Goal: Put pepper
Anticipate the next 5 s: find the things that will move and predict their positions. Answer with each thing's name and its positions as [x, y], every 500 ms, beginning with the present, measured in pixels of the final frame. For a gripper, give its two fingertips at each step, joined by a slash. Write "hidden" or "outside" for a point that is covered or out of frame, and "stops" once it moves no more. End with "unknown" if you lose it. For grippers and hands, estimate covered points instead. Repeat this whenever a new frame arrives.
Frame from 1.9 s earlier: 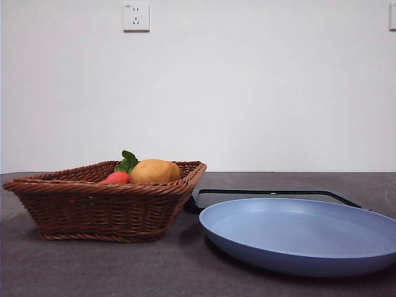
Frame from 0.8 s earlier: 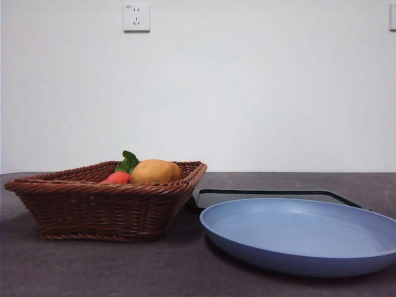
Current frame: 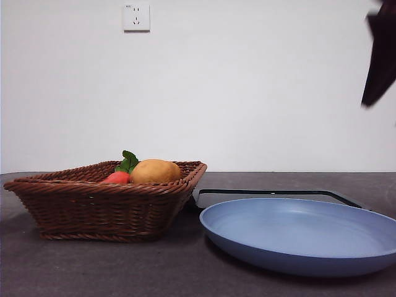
blue plate: [304, 236] [304, 236] [303, 221] [309, 164] [323, 79] [327, 73] [329, 69] [329, 70] [323, 82] [284, 127] [255, 157]
green pepper: hidden hidden hidden hidden hidden hidden hidden hidden [135, 150] [187, 132] [224, 131]
left gripper: outside outside outside outside [106, 100]/[76, 111] [125, 168]/[96, 168] [133, 211]/[111, 205] [127, 197]/[116, 192] [140, 157]/[127, 152] [192, 139]/[175, 134] [226, 137]/[205, 132]
right gripper: [366, 106]/[395, 125] [345, 202]/[377, 213] [356, 193]/[373, 200] [374, 145]/[380, 149] [393, 71]/[395, 75] outside outside outside outside outside [325, 146]/[333, 149]

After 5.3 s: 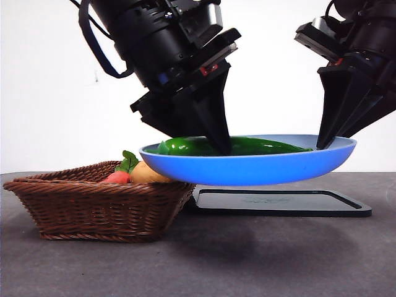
blue plate: [247, 160] [266, 153] [278, 159] [278, 175] [275, 192] stops
green pepper: [229, 149] [246, 143] [265, 152] [270, 170] [269, 186] stops
left gripper: [227, 155]/[205, 148] [213, 63]/[184, 60] outside outside outside outside outside outside outside outside outside
right gripper: [320, 148]/[327, 151] [335, 142]/[341, 146] [335, 152]/[341, 155] [328, 169]/[338, 173] [322, 182]/[341, 190] [350, 7]/[372, 20] outside outside outside outside outside

